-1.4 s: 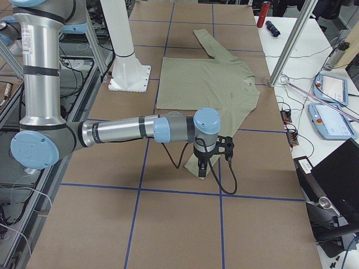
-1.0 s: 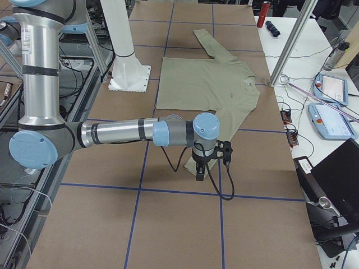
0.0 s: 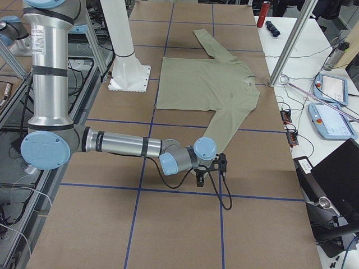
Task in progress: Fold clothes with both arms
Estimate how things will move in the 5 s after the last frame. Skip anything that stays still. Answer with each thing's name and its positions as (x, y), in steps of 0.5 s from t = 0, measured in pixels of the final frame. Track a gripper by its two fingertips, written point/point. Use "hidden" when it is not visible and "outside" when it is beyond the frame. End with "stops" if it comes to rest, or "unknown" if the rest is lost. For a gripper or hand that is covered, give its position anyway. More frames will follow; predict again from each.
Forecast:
olive green long-sleeve shirt: (210, 91) (210, 91) (210, 91) (210, 91) (210, 91) (210, 90) (210, 89) (210, 88) (210, 86) (209, 84) (208, 82)
robot's right gripper: (199, 164)/(199, 182) (206, 166)/(205, 182) (206, 167)/(205, 183) (203, 170)/(203, 184) (203, 173)/(202, 181) (203, 172)/(203, 172) (208, 150)/(208, 150) (217, 103)/(216, 103) (226, 62)/(226, 62) (224, 51)/(224, 51) (221, 51)/(221, 51)

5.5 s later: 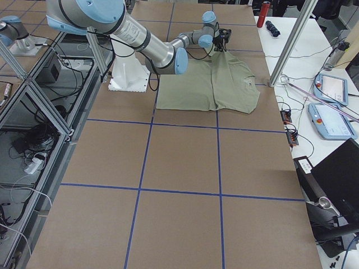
robot's left gripper: outside/(206, 2) (207, 4)/(204, 7) (205, 13)/(204, 16) (205, 24)/(205, 26) (204, 27)/(204, 30) (203, 29)/(203, 32) (203, 30)/(202, 32) (204, 31)/(204, 31) (206, 28)/(206, 28) (214, 45)/(215, 45) (223, 74)/(224, 74)
robot's right gripper: (222, 51)/(222, 51) (224, 47)/(222, 51) (225, 34)/(219, 45) (224, 40)/(218, 51) (223, 42)/(218, 54) (223, 43)/(217, 54) (223, 43)/(217, 55) (222, 43)/(217, 55) (219, 58)/(215, 71) (221, 83)/(219, 96) (216, 103)/(216, 118)

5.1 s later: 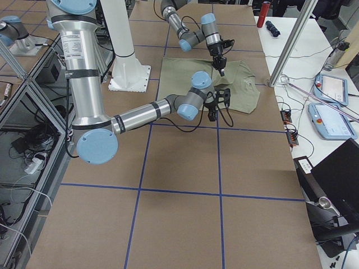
robot's left gripper: (223, 77)/(223, 77) (218, 89)/(220, 88) (213, 90)/(218, 89) (203, 74)/(207, 72) (194, 54)/(196, 53) (192, 50)/(193, 50) stops
robot's right gripper: (216, 104)/(215, 119) (215, 107)/(214, 122) (215, 107)/(214, 121) (209, 98)/(206, 112) (194, 90)/(188, 103) (177, 94)/(171, 105) (169, 99)/(163, 109) (167, 100)/(161, 109) (165, 100)/(159, 109) stops

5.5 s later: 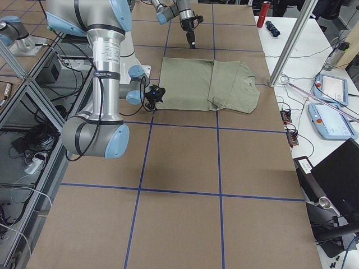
robot's left gripper: (192, 50)/(194, 50) (192, 50)/(194, 50) (192, 50)/(194, 50) (188, 52)/(191, 53) (173, 52)/(175, 55) (166, 55)/(169, 59) (166, 57)/(168, 60) (165, 58)/(167, 61) (165, 60)/(165, 60) (161, 55)/(161, 55) (156, 44)/(156, 44)
robot's right gripper: (162, 103)/(157, 110) (160, 105)/(156, 110) (157, 108)/(157, 108) (156, 104)/(156, 104) (156, 103)/(155, 104) (155, 104)/(155, 104) (155, 104)/(155, 104) (155, 103)/(155, 104) (155, 103)/(155, 103) (154, 98)/(154, 98) (153, 89)/(153, 89)

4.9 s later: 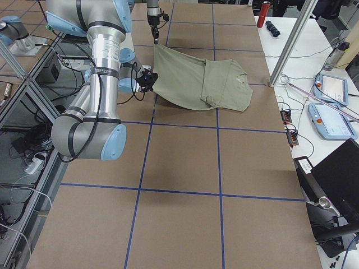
olive green long-sleeve shirt: (201, 82) (206, 83) (211, 83) (216, 84) (221, 84) stops
robot's left gripper: (156, 46)/(156, 46) (165, 43)/(165, 43) (192, 42)/(192, 42) (210, 40)/(210, 40) (222, 48)/(222, 48) (226, 54)/(226, 54) (227, 54)/(227, 54) (227, 54)/(227, 54) (225, 53)/(227, 54) (224, 51)/(226, 52) (223, 51)/(224, 52)
robot's right gripper: (152, 91)/(152, 91) (164, 87)/(164, 87) (194, 88)/(194, 88) (219, 91)/(219, 92) (233, 97)/(233, 97) (239, 105)/(239, 106) (240, 107)/(240, 107) (240, 107)/(240, 107) (240, 99)/(238, 104) (220, 96)/(215, 103) (207, 102)/(201, 111)

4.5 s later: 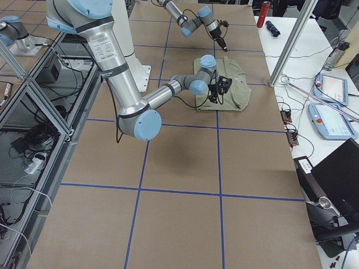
olive green long-sleeve shirt: (221, 85) (221, 85) (221, 85) (219, 85) (202, 91) (185, 96) (174, 99) (169, 100) stops
robot's left gripper: (224, 51)/(226, 52) (223, 51)/(224, 52) (223, 51)/(224, 52) (223, 51)/(224, 52) (223, 51)/(224, 52) (216, 48)/(217, 48) (205, 45)/(207, 44) (195, 50)/(198, 50) (183, 63)/(185, 64) (179, 68)/(181, 70) (180, 70)/(183, 71)
robot's right gripper: (220, 95)/(216, 103) (207, 102)/(201, 111) (203, 103)/(197, 111) (200, 107)/(199, 108) (187, 103)/(186, 103) (155, 90)/(155, 90) (127, 85)/(125, 87) (135, 87)/(126, 94) (164, 89)/(153, 97) (173, 92)/(162, 100) (174, 94)/(163, 102)

